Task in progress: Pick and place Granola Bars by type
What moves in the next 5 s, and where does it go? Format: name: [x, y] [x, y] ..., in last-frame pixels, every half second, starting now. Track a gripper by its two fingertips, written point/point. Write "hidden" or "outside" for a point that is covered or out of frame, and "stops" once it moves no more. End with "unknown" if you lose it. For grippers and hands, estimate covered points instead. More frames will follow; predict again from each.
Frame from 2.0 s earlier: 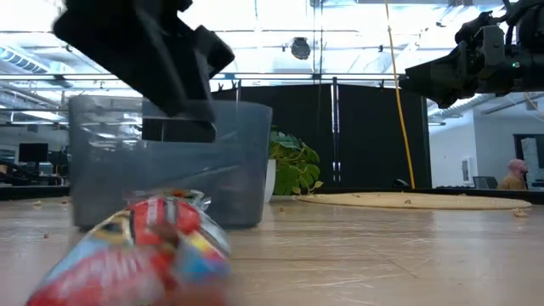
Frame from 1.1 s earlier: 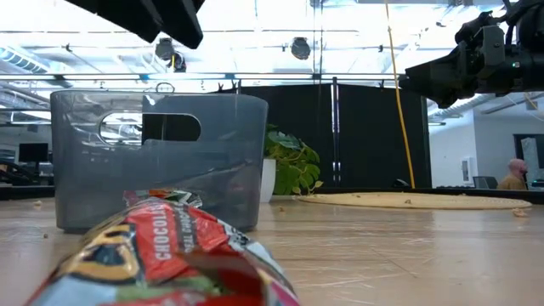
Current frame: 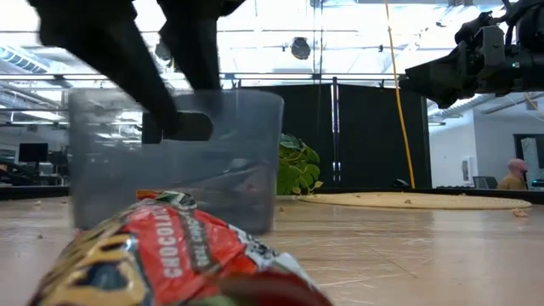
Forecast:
red chocolate chip granola bar: [174, 259] [174, 259] [174, 259] [174, 259] [174, 259] [174, 259] [172, 259] [116, 201] [40, 203] [12, 231] [10, 230]
translucent gray plastic bin: [174, 162] [189, 163] [189, 163] [189, 163] [189, 163] [189, 163] [188, 163] [182, 153] [148, 155] [129, 162] [132, 162]
robot's left gripper: [211, 112]/[172, 124] [213, 6]/[209, 11] [175, 46]/[176, 42] outside outside [157, 101]/[157, 101] [150, 194]/[150, 194] outside outside outside [9, 150]/outside

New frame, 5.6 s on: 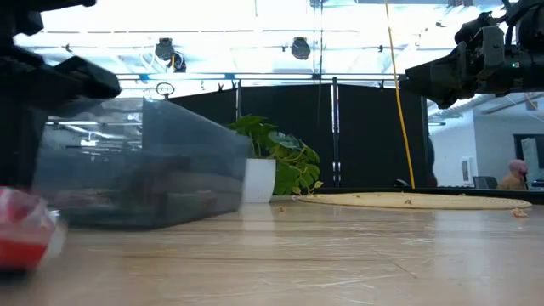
red chocolate chip granola bar: [8, 229] [11, 222] [13, 214] [8, 166] hidden hidden hidden [163, 19] [170, 41] [174, 66] [172, 62]
translucent gray plastic bin: [136, 163] [133, 163] [129, 163] [116, 163] stops
robot's left gripper: [9, 202]/outside [33, 223]/outside outside outside outside [174, 0]/[174, 0] outside [155, 1]/[155, 1] [169, 49]/[169, 49] [173, 77]/[173, 77] [168, 66]/[168, 66]

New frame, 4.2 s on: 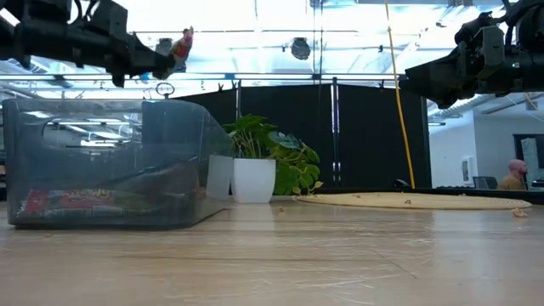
red chocolate chip granola bar: [174, 56] [173, 73] [172, 54] [176, 88] [175, 121] [165, 150] [160, 169] [158, 177] stops
robot's left gripper: [173, 61]/[173, 61] [171, 84]/[171, 84] [165, 66]/[165, 65] [166, 95]/[166, 95] [156, 127]/[156, 127] [144, 159]/[144, 159] [147, 167]/[146, 166] [161, 150]/[161, 145] [152, 98]/[152, 94] [140, 90]/[138, 86] [132, 93]/[128, 88]

